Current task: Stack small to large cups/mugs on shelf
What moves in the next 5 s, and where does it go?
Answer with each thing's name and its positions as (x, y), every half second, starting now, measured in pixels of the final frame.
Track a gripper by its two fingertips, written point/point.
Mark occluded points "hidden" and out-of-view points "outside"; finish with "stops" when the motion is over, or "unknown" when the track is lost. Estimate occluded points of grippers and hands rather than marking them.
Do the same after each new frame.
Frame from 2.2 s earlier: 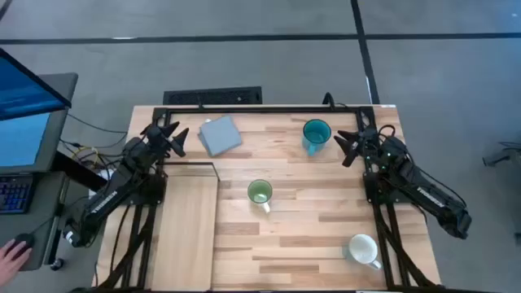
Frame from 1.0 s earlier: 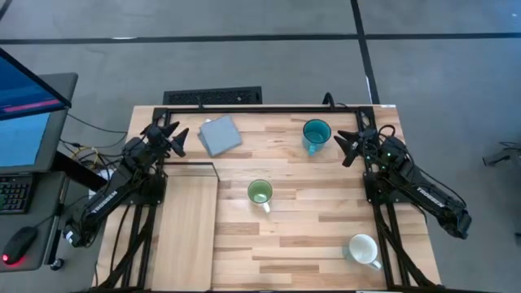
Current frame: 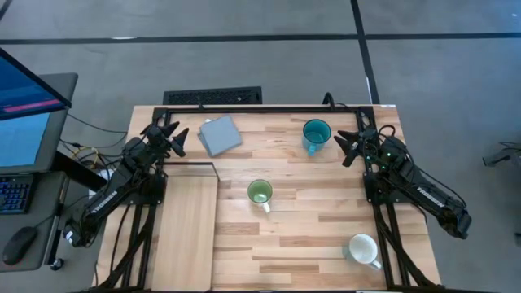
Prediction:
robot's right gripper: (333, 137)/(337, 131) (333, 137)/(337, 131) (333, 137)/(337, 131) (334, 135)/(338, 130) (335, 134)/(338, 130) (334, 135)/(338, 130) (333, 136)/(337, 131) (338, 119)/(343, 113) (326, 124)/(333, 123) (309, 153)/(317, 152) (303, 153)/(311, 150)

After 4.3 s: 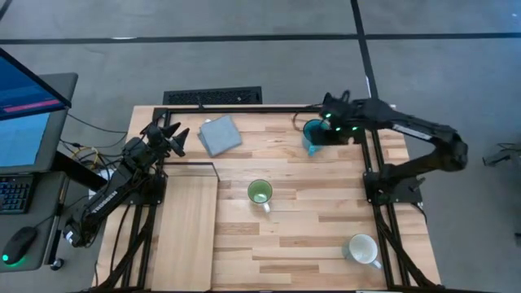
robot's right gripper: (319, 145)/(328, 145) (302, 156)/(311, 154) (304, 149)/(313, 147) (302, 150)/(315, 146) (305, 147)/(319, 148) (305, 150)/(319, 151) (304, 150)/(318, 151) (305, 148)/(318, 150) (308, 148)/(315, 149) (310, 148)/(315, 148) (306, 148)/(310, 147)

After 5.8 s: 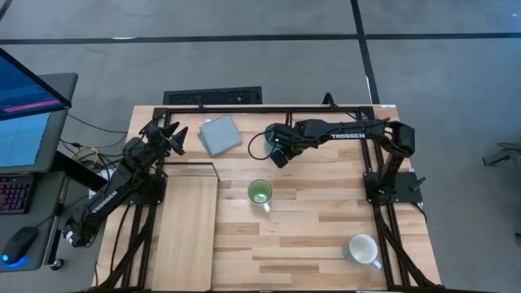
teal mug: (279, 138) (261, 135) (246, 144) (228, 159) (213, 180) (205, 197) (202, 199) (200, 191) (196, 187) stops
robot's right gripper: (286, 152)/(290, 149) (271, 148)/(274, 144) (260, 154)/(263, 150) (247, 173)/(249, 167) (227, 194)/(229, 188) (219, 202)/(221, 197) (218, 206)/(219, 201) (214, 195)/(215, 190) (210, 192)/(212, 186) (209, 193)/(210, 188) (206, 193)/(207, 187)

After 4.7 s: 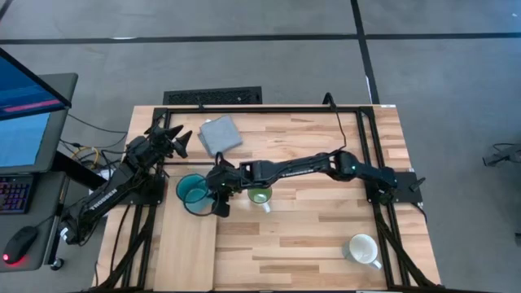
robot's right gripper: (208, 195)/(209, 190) (207, 192)/(208, 186) (205, 188)/(206, 182) (204, 193)/(205, 187) (205, 194)/(205, 188) (205, 195)/(205, 188) (204, 197)/(206, 186) (207, 197)/(209, 186) (225, 200)/(227, 188) (226, 203)/(228, 191) (240, 176)/(245, 165)

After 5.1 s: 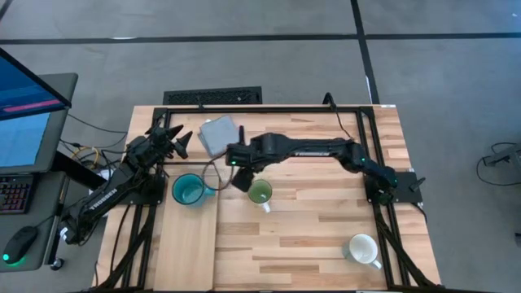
robot's right gripper: (244, 173)/(250, 163) (263, 186)/(271, 178) (263, 211)/(271, 203) (263, 217)/(270, 209) (267, 215)/(275, 205) (266, 210)/(275, 197) (273, 202)/(282, 190) (273, 203)/(283, 190) (263, 212)/(274, 201) (262, 216)/(273, 205) (260, 213)/(270, 202)

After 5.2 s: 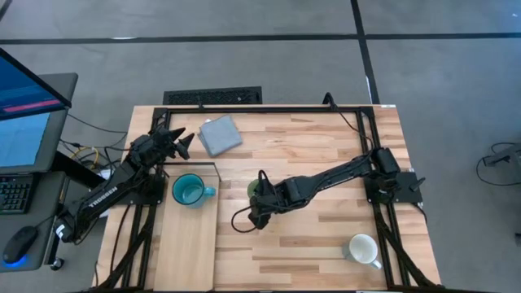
green and white mug: (260, 194) (260, 194) (260, 194) (258, 192) (258, 192) (258, 191) (259, 192) (259, 195) (253, 200) (243, 205) (236, 206)
robot's right gripper: (259, 212)/(270, 201) (260, 211)/(271, 201) (260, 211)/(271, 201) (256, 211)/(267, 202) (257, 211)/(267, 202) (261, 209)/(267, 204) (268, 207)/(271, 204) (272, 209)/(274, 206) (264, 214)/(266, 210) (256, 218)/(257, 214) (248, 220)/(249, 216)

